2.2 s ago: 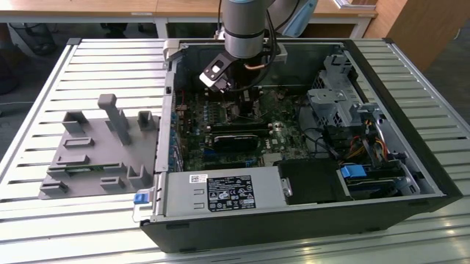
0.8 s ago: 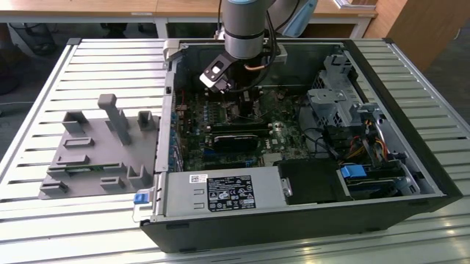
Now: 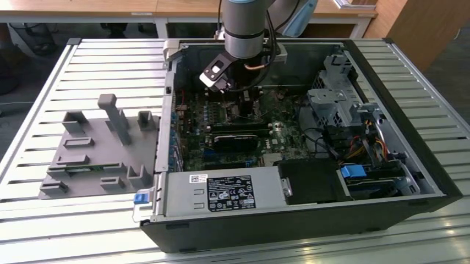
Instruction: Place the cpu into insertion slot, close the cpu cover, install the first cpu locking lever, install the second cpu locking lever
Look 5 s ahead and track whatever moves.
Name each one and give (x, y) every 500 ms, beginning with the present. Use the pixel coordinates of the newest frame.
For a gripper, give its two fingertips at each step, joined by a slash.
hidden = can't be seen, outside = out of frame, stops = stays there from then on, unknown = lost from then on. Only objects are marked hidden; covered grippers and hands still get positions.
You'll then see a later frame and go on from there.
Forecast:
gripper: (243, 123)/(240, 109) (243, 121)/(240, 107) (243, 119)/(240, 107) (242, 117)/(241, 110) (242, 115)/(241, 113) (241, 113)/(241, 113) stops

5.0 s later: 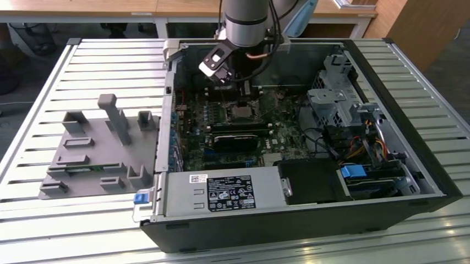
gripper: (242, 110)/(242, 110) (242, 109)/(242, 109) (242, 108)/(242, 107) (242, 105)/(242, 105) (243, 102)/(243, 101) (243, 97)/(243, 97) (243, 96)/(243, 96) (244, 99)/(244, 99) (247, 99)/(247, 99) (255, 98)/(255, 98) (259, 97)/(258, 96)

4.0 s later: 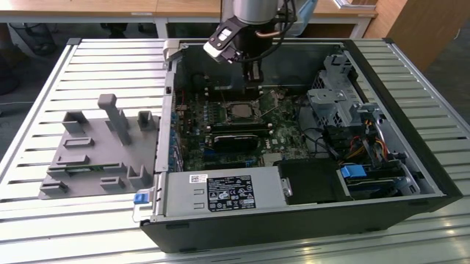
gripper: (247, 99)/(247, 99) (255, 98)/(255, 98) (259, 97)/(258, 96) (262, 97)/(262, 97) (263, 97)/(263, 97) (267, 97)/(267, 97) (270, 98)/(270, 98) (272, 98)/(272, 98) (274, 98)/(274, 98) stops

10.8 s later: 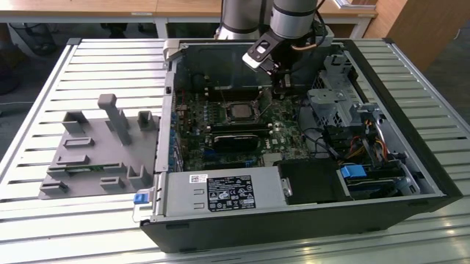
metal CPU cover: (264, 100) (262, 99) (260, 99) (258, 99) (256, 98) (254, 98) (252, 99) (250, 99) (249, 100) stops
gripper: (274, 102)/(274, 102) (272, 102)/(272, 102) (269, 102)/(269, 102) (267, 102)/(267, 102) (264, 102)/(264, 102) (262, 103)/(261, 102) (260, 103)/(260, 103) (257, 103)/(257, 103) (253, 104)/(253, 104) (252, 106)/(252, 106) (248, 108)/(248, 108)

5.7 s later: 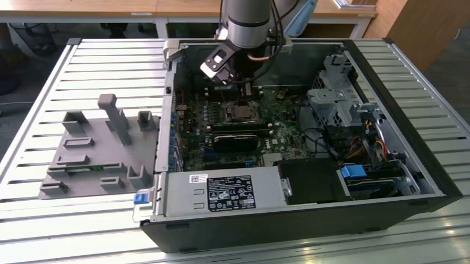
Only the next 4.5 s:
gripper: (242, 109)/(242, 109) (240, 110)/(240, 110) (238, 111)/(238, 111) stops

